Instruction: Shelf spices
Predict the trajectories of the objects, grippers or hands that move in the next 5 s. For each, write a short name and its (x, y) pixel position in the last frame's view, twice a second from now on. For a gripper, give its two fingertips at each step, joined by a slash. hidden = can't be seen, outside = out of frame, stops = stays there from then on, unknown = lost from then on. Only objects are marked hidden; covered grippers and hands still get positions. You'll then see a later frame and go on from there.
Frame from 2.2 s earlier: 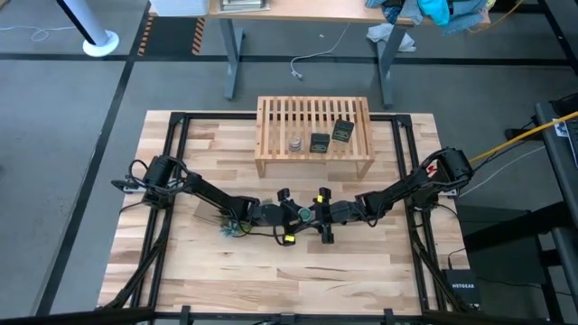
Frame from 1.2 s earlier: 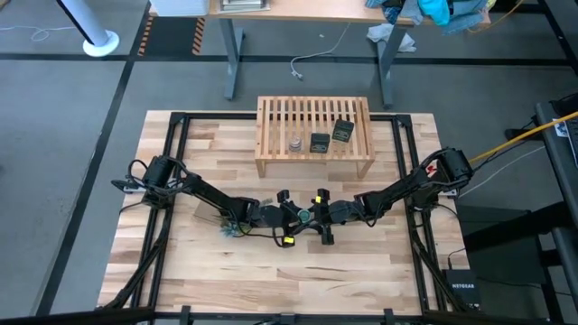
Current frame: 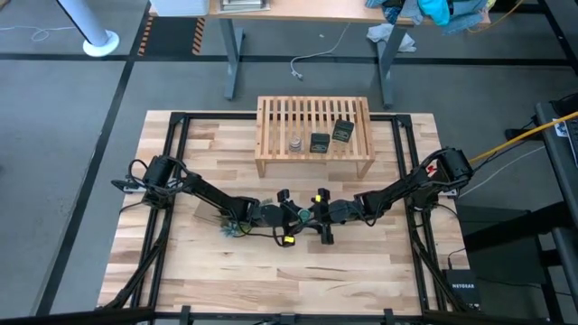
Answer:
green-lidded spice jar: (304, 218) (303, 218) (303, 217) (302, 215) (296, 205) (285, 176) (276, 146) (273, 139) stops
robot's left gripper: (308, 211)/(309, 222) (307, 210)/(309, 221) (307, 209)/(309, 220) (306, 208)/(308, 219) (300, 196)/(303, 207) (289, 162)/(292, 174) (281, 139)/(284, 151) (276, 132)/(278, 143) (280, 135)/(281, 146) (278, 125)/(282, 144) (274, 118)/(278, 139)
robot's right gripper: (304, 225)/(304, 213) (302, 220)/(304, 208) (305, 224)/(305, 212) (313, 223)/(314, 211) stops

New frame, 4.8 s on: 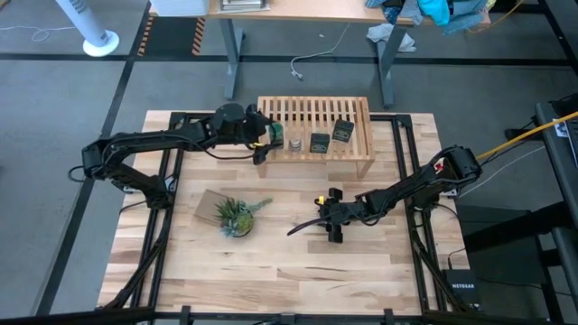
robot's left gripper: (278, 124)/(282, 144) (256, 109)/(262, 132) (226, 141)/(228, 162) (234, 162)/(233, 183) (237, 178)/(234, 197) (237, 188)/(232, 207) (235, 193)/(230, 212) (235, 193)/(230, 211) (234, 193)/(229, 211) (228, 186)/(223, 206) (225, 184)/(219, 204)
robot's right gripper: (318, 224)/(318, 212) (319, 215)/(319, 202) (345, 198)/(345, 185) (359, 203)/(357, 190) (360, 207)/(357, 195) (361, 211)/(357, 198) (358, 214)/(355, 201) stops

